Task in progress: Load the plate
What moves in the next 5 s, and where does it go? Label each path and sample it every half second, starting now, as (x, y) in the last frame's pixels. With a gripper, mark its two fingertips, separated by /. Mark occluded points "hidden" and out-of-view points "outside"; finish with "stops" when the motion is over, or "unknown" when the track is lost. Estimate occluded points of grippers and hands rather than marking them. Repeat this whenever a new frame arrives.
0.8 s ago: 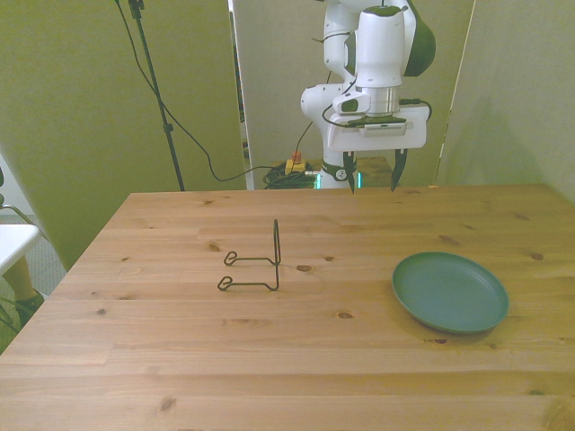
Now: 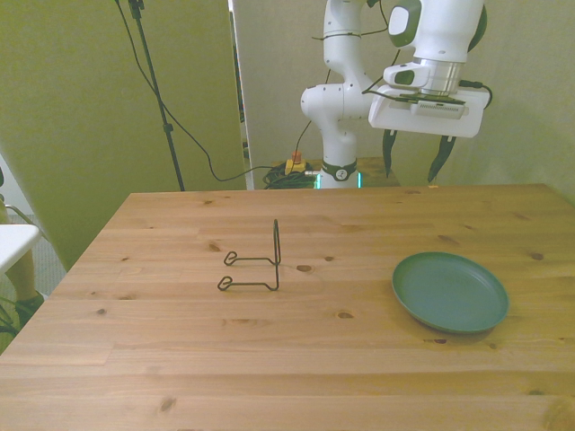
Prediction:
green plate: (450, 293) (450, 293) (450, 293) (450, 293) (450, 293) (450, 293) (449, 293) (443, 293) (434, 293) (424, 282) (413, 244)
robot gripper: (387, 177)/(429, 181) (414, 198)/(456, 209) (439, 223)/(482, 238) (457, 254)/(500, 267) (463, 272)/(504, 282) (462, 277)/(503, 288) (456, 281)/(495, 291) (460, 286)/(486, 289) (466, 289)/(475, 290) (466, 279)/(470, 279) (451, 230)/(456, 230)

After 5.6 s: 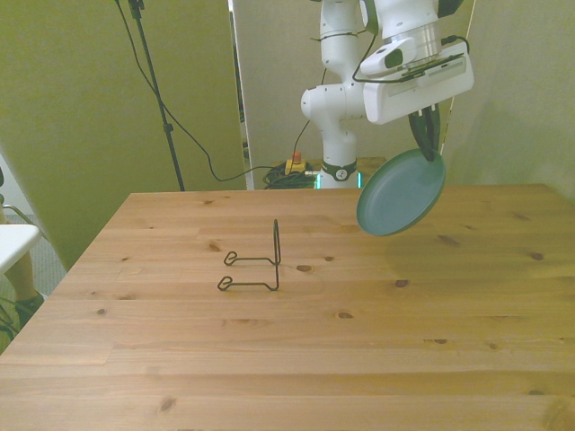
green plate: (401, 192) (369, 187) (316, 159) (299, 168) (281, 191) (270, 206) (263, 221) (262, 229) (263, 234) stops
robot gripper: (429, 161)/(434, 159) (396, 154)/(400, 152) (342, 123)/(347, 120) (322, 129)/(325, 126) (300, 148)/(304, 144) (286, 162)/(290, 158) (276, 177)/(281, 173) (275, 185)/(280, 181) (275, 189)/(280, 185) (275, 192)/(281, 186) (274, 194)/(282, 183)

